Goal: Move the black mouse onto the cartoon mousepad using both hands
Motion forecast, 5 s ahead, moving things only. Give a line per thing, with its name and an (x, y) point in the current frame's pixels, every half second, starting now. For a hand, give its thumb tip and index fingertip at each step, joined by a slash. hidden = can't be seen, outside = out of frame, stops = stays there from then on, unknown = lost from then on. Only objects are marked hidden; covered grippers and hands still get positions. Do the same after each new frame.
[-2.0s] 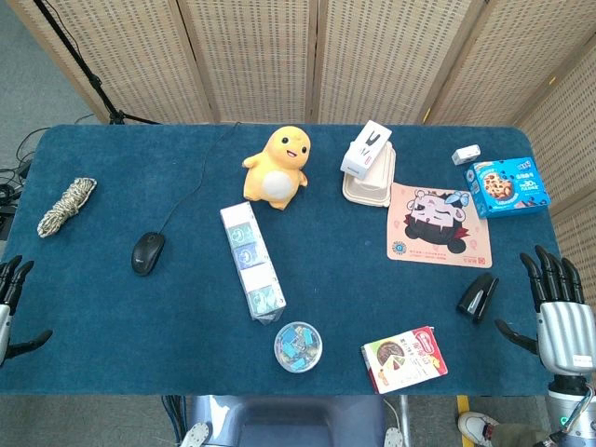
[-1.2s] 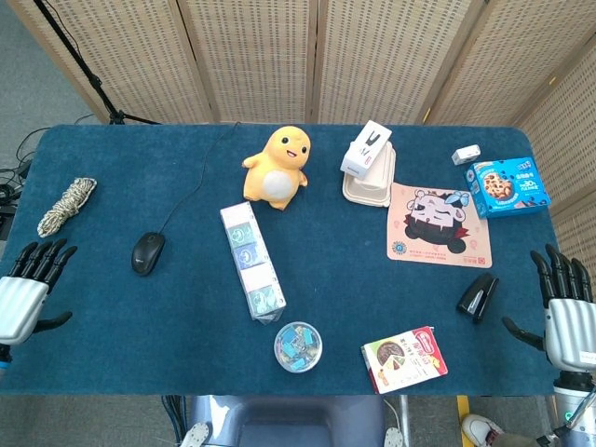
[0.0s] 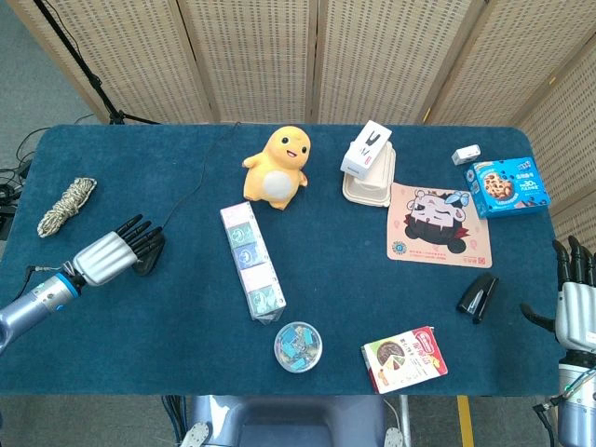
black computer mouse: (147, 253) (147, 253) (147, 253) (149, 252) (149, 248) (162, 241) (190, 234) (247, 231) (307, 243) (333, 261) (332, 260)
yellow plush toy: (277, 169) (277, 169) (277, 169) (277, 169) (277, 169) (277, 169) (277, 169) (279, 169) (294, 172) (321, 180) (321, 180)
white stapler box: (366, 149) (366, 149) (366, 149) (366, 149) (366, 149) (366, 149) (366, 149) (366, 149) (369, 149) (380, 151) (380, 151)
left robot hand: (144, 266)/(165, 238) (146, 266)/(169, 235) (152, 266)/(178, 238) (156, 263)/(170, 248) (158, 259)/(169, 245) (171, 250)/(184, 237) (199, 243)/(214, 230) (255, 244)/(267, 235) (313, 262)/(325, 256) (340, 281)/(355, 278) (342, 283)/(370, 278)
right robot hand: (521, 305)/(554, 241) (521, 304)/(553, 240) (524, 303)/(558, 240) (524, 303)/(559, 241) (524, 305)/(558, 242) (525, 305)/(560, 242) (528, 305)/(565, 242) (531, 305)/(570, 242) (539, 304)/(581, 241) (544, 304)/(589, 241) (542, 304)/(587, 241)

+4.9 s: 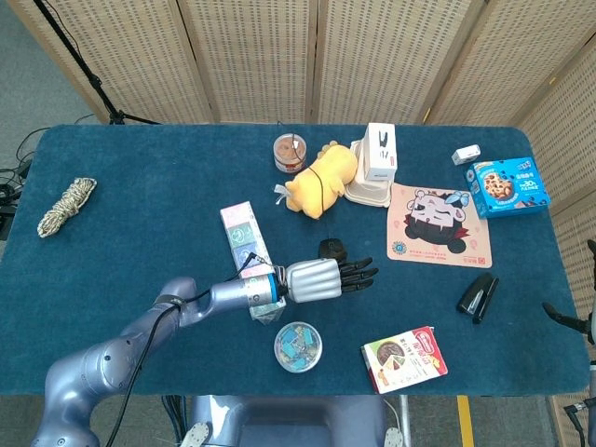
black computer mouse: (332, 260) (332, 260) (332, 260) (332, 260) (332, 260) (332, 260) (332, 260) (335, 259) (341, 256) (345, 253) (346, 253)
left robot hand: (343, 284)/(372, 281) (341, 278)/(362, 265) (214, 252)/(237, 204) (120, 262)/(113, 195) (86, 267)/(65, 197) (80, 266)/(56, 194) stops
right robot hand: (543, 304)/(589, 240) (538, 304)/(582, 242) (528, 305)/(565, 243) (480, 291)/(497, 225) (397, 273)/(399, 209) (336, 268)/(337, 209) (318, 273)/(316, 214) (318, 275)/(315, 215) (332, 270)/(335, 213) (340, 271)/(348, 217) (339, 269)/(347, 227)

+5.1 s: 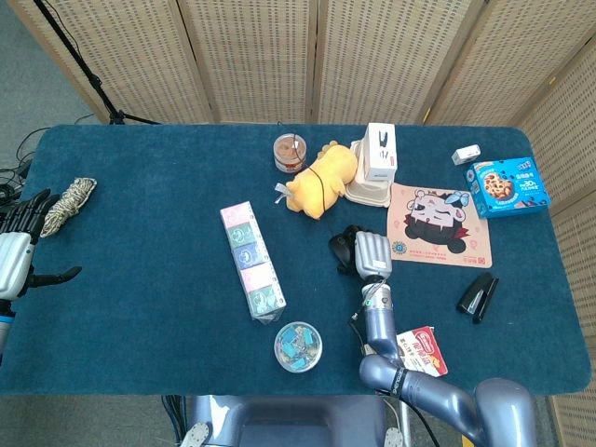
black computer mouse: (346, 253) (332, 249) (306, 215) (371, 139) (473, 163) (450, 202) (432, 217) stops
left robot hand: (81, 268)/(60, 197) (81, 269)/(60, 197) (81, 271)/(61, 198) (88, 275)/(71, 202) (92, 277)/(78, 206) stops
right robot hand: (339, 269)/(346, 231) (329, 266)/(332, 227) (302, 235)/(304, 194) (361, 160)/(371, 119) (460, 180)/(481, 143) (438, 217)/(456, 183) (418, 226)/(437, 198) (418, 229)/(438, 202) (417, 228)/(438, 202) (416, 227)/(438, 201) (408, 226)/(440, 189)

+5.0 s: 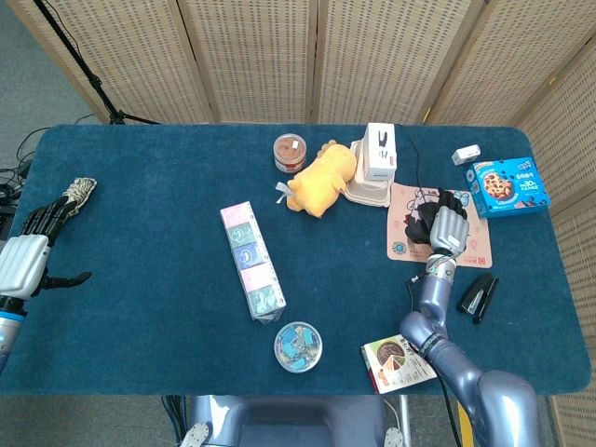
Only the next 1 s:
left robot hand: (91, 274)/(77, 202) (90, 275)/(77, 203) (66, 297)/(44, 227)
right robot hand: (408, 226)/(440, 189) (387, 231)/(419, 181) (435, 282)/(448, 221)

